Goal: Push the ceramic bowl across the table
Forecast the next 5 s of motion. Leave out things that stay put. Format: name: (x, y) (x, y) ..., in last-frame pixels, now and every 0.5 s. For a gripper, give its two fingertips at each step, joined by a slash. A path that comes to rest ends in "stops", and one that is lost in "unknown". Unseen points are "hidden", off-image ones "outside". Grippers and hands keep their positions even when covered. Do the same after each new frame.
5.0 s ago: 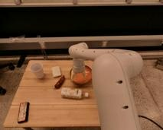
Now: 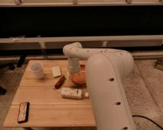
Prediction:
orange ceramic bowl: (81, 75) (82, 75) (80, 76) (78, 77) (75, 78) (73, 80) (71, 81) (70, 82) (69, 83) (68, 84) (68, 85)
white labelled plastic bottle: (74, 93) (74, 93) (74, 93) (74, 93) (74, 94) (73, 96) (73, 97) (73, 98) (73, 99) (73, 99) (73, 100)
brown sausage-shaped item: (60, 82) (60, 82) (60, 82) (60, 82) (59, 82) (59, 82) (58, 82) hidden hidden hidden (55, 83)
robot's right gripper: (68, 82)/(79, 78) (67, 82)/(79, 78) (66, 83)/(77, 79) (64, 86)/(75, 80) (59, 89)/(70, 83) (55, 93)/(66, 86) (53, 96)/(63, 89) (52, 96)/(63, 89) (51, 99)/(62, 92) (52, 102)/(62, 94) (56, 102)/(66, 93)

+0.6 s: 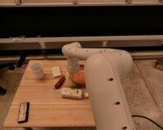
orange ceramic bowl: (82, 75) (79, 76) (77, 77) (75, 79) (73, 80) (71, 81) (70, 82) (69, 83) (68, 84) (68, 85) (69, 86)
white labelled plastic bottle: (74, 93) (74, 93) (74, 93) (74, 95) (73, 96) (73, 97) (73, 98) (73, 99) (73, 100) (74, 100) (74, 101)
brown sausage-shaped item: (60, 82) (60, 82) (60, 82) (59, 82) (59, 82) (58, 82) hidden hidden hidden (55, 83) (55, 83)
robot's right gripper: (67, 82)/(79, 78) (65, 84)/(76, 79) (63, 86)/(74, 81) (58, 89)/(69, 83) (55, 94)/(65, 87) (53, 95)/(63, 88) (51, 97)/(61, 90) (52, 99)/(62, 91) (52, 103)/(63, 94) (56, 102)/(66, 94) (57, 103)/(67, 94)

